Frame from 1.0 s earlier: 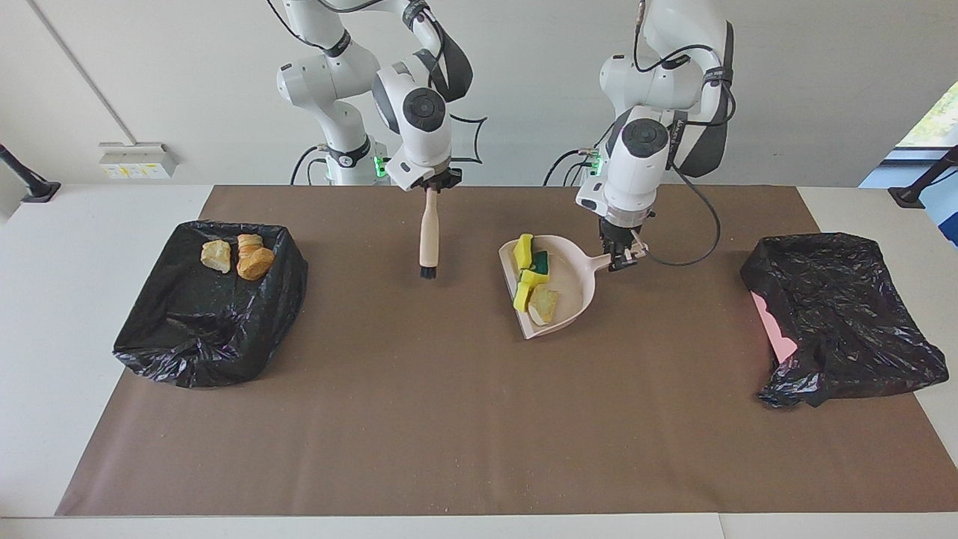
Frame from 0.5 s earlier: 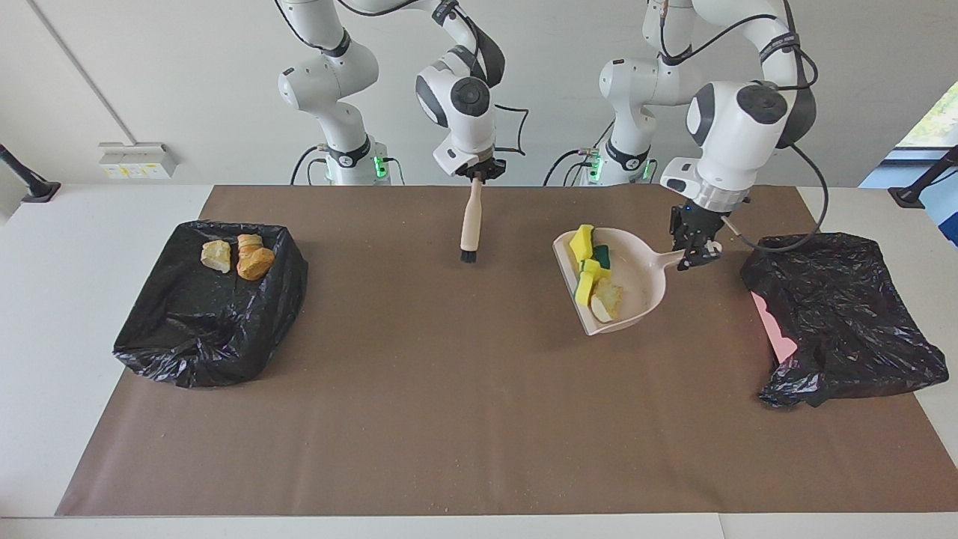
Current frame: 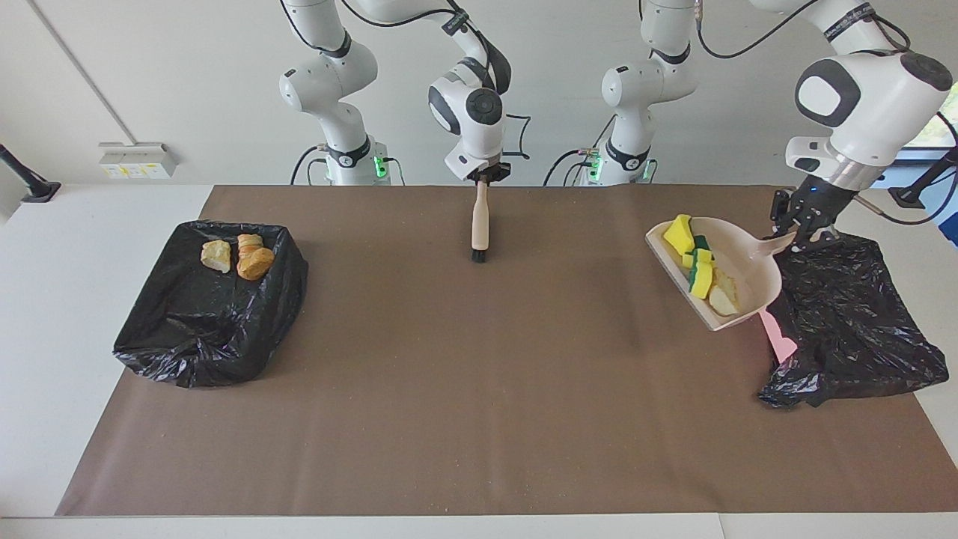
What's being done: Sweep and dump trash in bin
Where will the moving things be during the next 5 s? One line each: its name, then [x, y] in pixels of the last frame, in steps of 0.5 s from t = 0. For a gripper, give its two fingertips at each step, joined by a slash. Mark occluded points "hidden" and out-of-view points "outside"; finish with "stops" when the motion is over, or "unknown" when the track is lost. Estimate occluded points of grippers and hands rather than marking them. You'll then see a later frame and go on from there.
pink dustpan: [718, 271] [813, 260] [880, 260] [903, 269] [915, 273] [931, 268] [925, 266] [902, 267] [831, 284] [719, 308] [622, 330]
yellow and green sponge: [680, 234] [765, 226] [831, 229] [859, 239] [874, 243] [880, 246] [858, 264] hidden [840, 271] stops
yellow and green sponge: [696, 253] [789, 244] [857, 243] [885, 253] [900, 258] [909, 257] [890, 270] [857, 288] [841, 296] stops
yellow and green sponge: [700, 274] [804, 262] [869, 262] [878, 276] [862, 290] [855, 297] stops
piece of bread: [721, 295] [830, 283] [897, 280] [905, 291] [875, 314] [847, 328] stops
robot's left gripper: [776, 245]/[786, 255] [859, 225]/[874, 233] [951, 217]/outside outside outside outside outside outside [898, 217]/[915, 226] [751, 245]/[767, 252] [625, 247]/[640, 251]
robot's right gripper: [478, 183]/[488, 184] [475, 184]/[484, 184] [471, 185]/[494, 186] [462, 197]/[498, 199] [438, 213]/[478, 216] [386, 222]/[430, 223] [356, 216]/[403, 218] [324, 197]/[375, 199] [274, 172]/[328, 175] [219, 156]/[274, 160] [186, 142]/[241, 146]

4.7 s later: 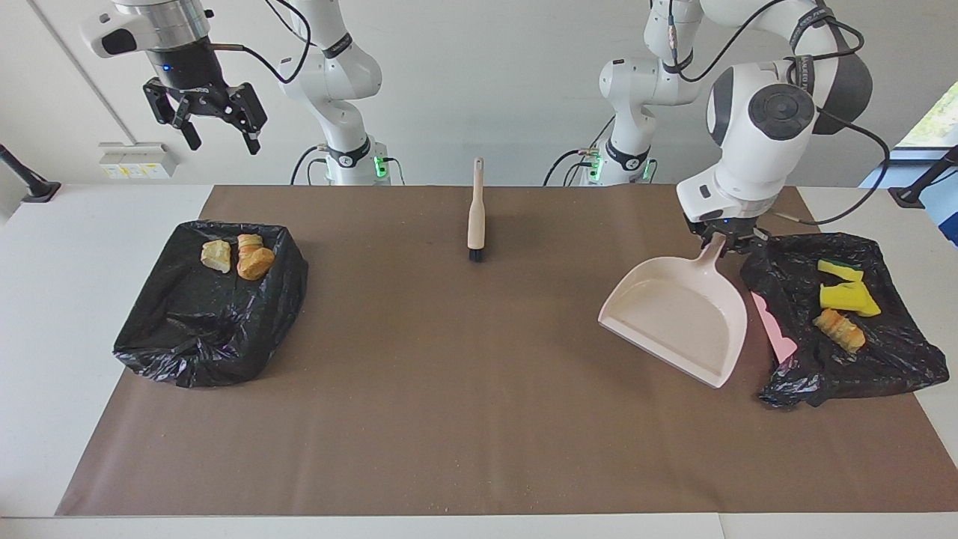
pink dustpan: [678, 314] [590, 339] [503, 364] [474, 376] stops
robot's left gripper: [706, 247]/[721, 253] [576, 258]/[590, 261] [500, 298]/[515, 298] [466, 316]/[480, 317] [476, 313]/[489, 313] [473, 302]/[515, 304] [569, 254]/[618, 258] [685, 200]/[740, 204] [733, 163]/[791, 169] stops
robot's right gripper: [198, 147]/[253, 152] [191, 149]/[245, 152] [203, 169]/[256, 172] stops

